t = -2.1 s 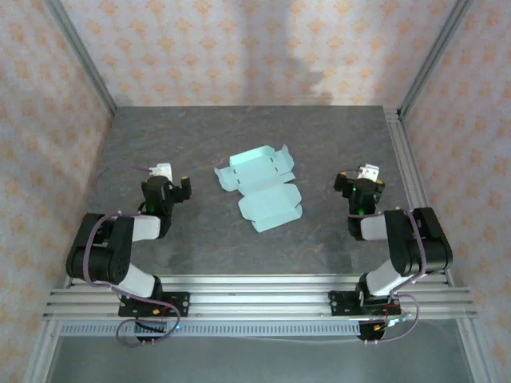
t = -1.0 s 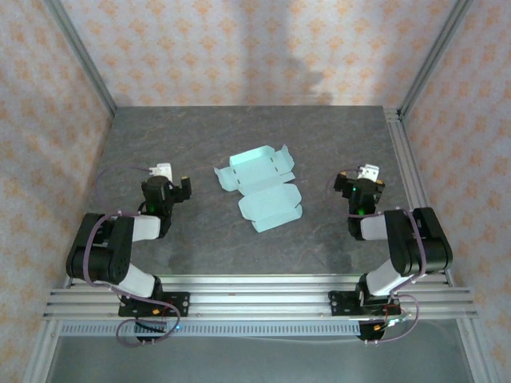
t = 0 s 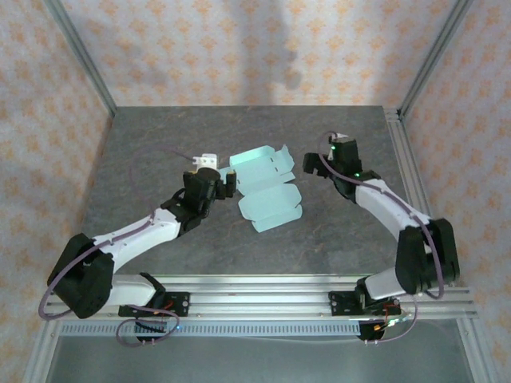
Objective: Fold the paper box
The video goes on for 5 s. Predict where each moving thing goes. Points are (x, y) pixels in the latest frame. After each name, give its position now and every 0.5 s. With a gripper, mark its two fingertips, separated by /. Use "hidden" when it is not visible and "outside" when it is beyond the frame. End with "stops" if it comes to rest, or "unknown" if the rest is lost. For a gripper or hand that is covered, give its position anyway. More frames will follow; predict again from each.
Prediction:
light blue paper box: (262, 188) (262, 187) (258, 180) (269, 175) (279, 171) (279, 171) (278, 170) (275, 166) (276, 170) (277, 179) (276, 183)
robot's left gripper: (199, 172)/(228, 174) (192, 182)/(220, 177) (186, 189)/(214, 181) (191, 188)/(218, 180) (196, 188)/(222, 181) (200, 187)/(227, 183) (199, 186)/(226, 182) (199, 186)/(227, 182) (199, 186)/(227, 182) (201, 188)/(228, 185) (203, 189)/(230, 186)
robot's right gripper: (310, 160)/(336, 163) (292, 160)/(309, 161) (293, 160)/(293, 160) (317, 171)/(317, 171) (315, 154)/(335, 160) (296, 152)/(312, 145) (295, 149)/(309, 141) (303, 149)/(304, 148) (311, 158)/(311, 158) (310, 179)/(317, 178) (310, 173)/(325, 174)

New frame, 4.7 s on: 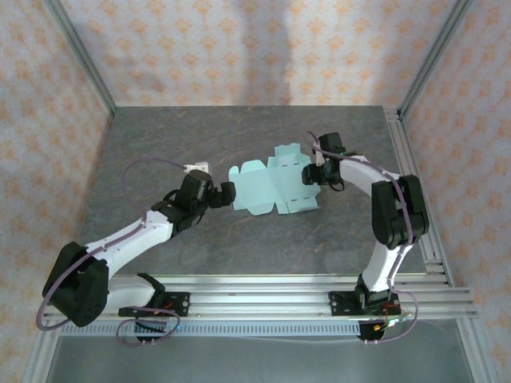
light blue paper box: (276, 183) (275, 183) (274, 183) (273, 186) (271, 192) (269, 197) (269, 197) (270, 191) (270, 191) (269, 193) (269, 196)
robot's left gripper: (202, 189)/(229, 187) (204, 187)/(231, 184) (205, 187)/(232, 184) (205, 186)/(232, 183) (204, 185)/(230, 180) (204, 185)/(230, 180) (204, 186)/(230, 180) (204, 188)/(230, 182) (206, 187)/(232, 182) (227, 173)/(248, 169) (254, 174)/(266, 173)
robot's right gripper: (307, 179)/(322, 178) (308, 173)/(320, 174) (312, 177)/(312, 177) (309, 172)/(309, 172) (303, 172)/(303, 172) (296, 179)/(306, 176) (298, 175)/(311, 175) (304, 187)/(307, 186) (303, 179)/(304, 179) (300, 180)/(300, 180) (301, 184)/(301, 184)

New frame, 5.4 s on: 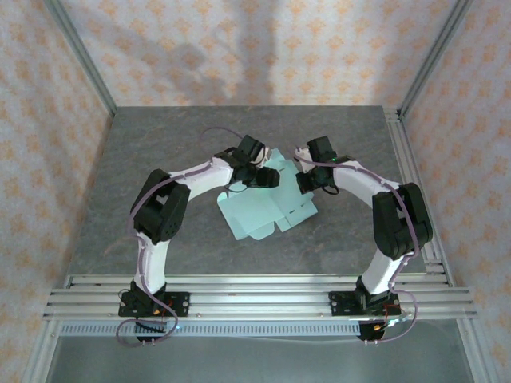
robot's left gripper: (265, 182)/(277, 182) (265, 188)/(275, 187) (260, 173)/(274, 171) (272, 162)/(280, 160) (280, 168)/(288, 166) (247, 164)/(262, 159) (222, 172)/(240, 167) (194, 174)/(216, 162) (197, 179)/(219, 167) (205, 179)/(224, 169) (182, 172)/(203, 160)
robot's right gripper: (302, 184)/(302, 183) (301, 185)/(301, 185) (301, 184)/(301, 184) (299, 184)/(299, 184) (299, 185)/(299, 185) (298, 185)/(299, 185) (295, 185)/(295, 185) (286, 174)/(286, 174) (272, 174)/(272, 174) (271, 169)/(271, 169) (274, 172)/(274, 172)

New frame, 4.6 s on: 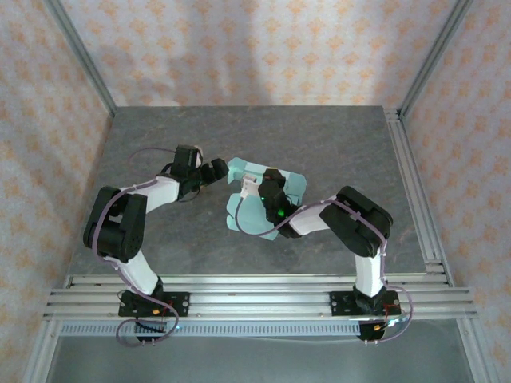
robot's left gripper: (205, 179)/(224, 168) (184, 170)/(205, 161) (199, 161)/(218, 164) (212, 168)/(226, 173) (233, 176)/(242, 182) (238, 185)/(244, 190) (236, 186)/(243, 191) (236, 187)/(243, 192) (238, 184)/(246, 189) (226, 177)/(234, 181) (233, 173)/(241, 180)

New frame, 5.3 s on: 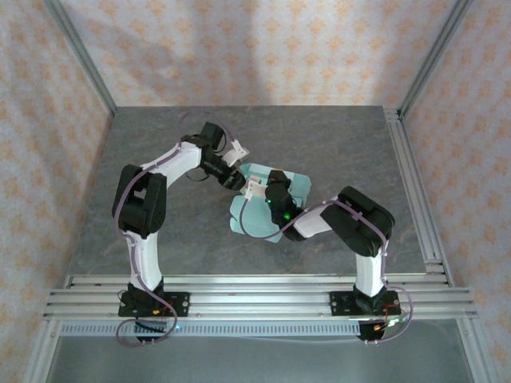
robot's left gripper: (238, 179)/(245, 186) (240, 182)/(247, 189) (242, 182)/(249, 188) (243, 182)/(249, 187) (243, 181)/(249, 185) (243, 182)/(249, 186) (243, 181)/(249, 185) (230, 170)/(241, 174) (226, 172)/(241, 178) stops
robot's right gripper: (275, 170)/(275, 170) (275, 170)/(275, 170) (275, 171)/(275, 171) (275, 172)/(275, 172) (272, 177)/(274, 171) (268, 182)/(275, 170) (270, 169)/(285, 157) (292, 167)/(306, 156) (289, 170)/(298, 160) (291, 176)/(296, 169) (291, 172)/(294, 169)

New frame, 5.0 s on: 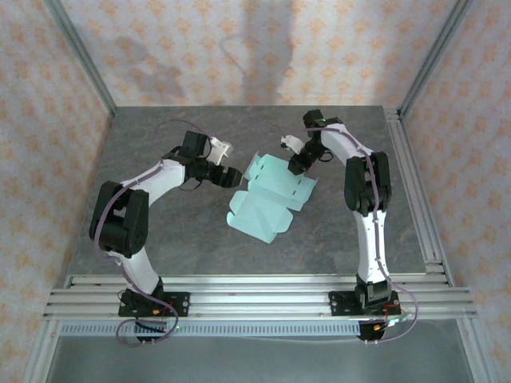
light blue paper box: (271, 196) (267, 195) (270, 195) (269, 193) (270, 196) (262, 195) (262, 201) (263, 207) stops
robot's left gripper: (225, 172)/(241, 179) (225, 172)/(241, 179) (221, 169)/(238, 174) (210, 162)/(232, 167) (205, 161)/(229, 163) (195, 186)/(220, 187) (191, 185)/(215, 185) (211, 177)/(224, 179) (224, 176)/(235, 178) (230, 184)/(241, 186) (233, 186)/(244, 190)
robot's right gripper: (291, 172)/(294, 169) (292, 172)/(292, 171) (294, 169)/(294, 169) (291, 166)/(291, 166) (286, 169)/(286, 169) (275, 168)/(275, 168) (272, 177)/(272, 177) (278, 181)/(278, 181) stops

